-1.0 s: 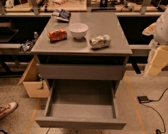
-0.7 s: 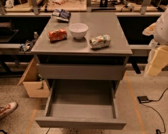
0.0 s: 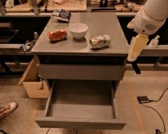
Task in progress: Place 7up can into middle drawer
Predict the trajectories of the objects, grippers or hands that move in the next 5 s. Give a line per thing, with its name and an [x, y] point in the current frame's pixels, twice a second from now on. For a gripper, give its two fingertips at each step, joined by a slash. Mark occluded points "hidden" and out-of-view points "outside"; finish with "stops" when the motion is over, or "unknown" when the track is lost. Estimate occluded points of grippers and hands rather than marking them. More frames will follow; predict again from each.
silver 7up can: [100, 42] [100, 42] [100, 42] [100, 42] [101, 44] [103, 47] [107, 53] [110, 57] [109, 60] [102, 78] [96, 90]
robot gripper: [131, 60]/[129, 54] [118, 55]/[118, 47] [107, 54]/[108, 45] [101, 54]/[101, 44] [100, 53]/[100, 46] [101, 54]/[101, 48] [105, 59]/[105, 53] [107, 64]/[107, 57] [107, 67]/[106, 60] [99, 84]/[100, 77] [94, 97]/[95, 90]

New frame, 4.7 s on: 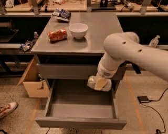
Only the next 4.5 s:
silver 7up can: [99, 83] [95, 94] [91, 98] [88, 99] [85, 102] [82, 106] [82, 107] [81, 107] [79, 105] [74, 104]
robot gripper: [97, 90]/[97, 83] [92, 100]/[93, 94] [89, 104]/[90, 97] [85, 104]/[87, 99] [83, 107]/[85, 102] [80, 110]/[82, 105] [79, 112]/[82, 106] [79, 112]/[81, 106] [78, 110]/[80, 105] [78, 114]/[77, 102]

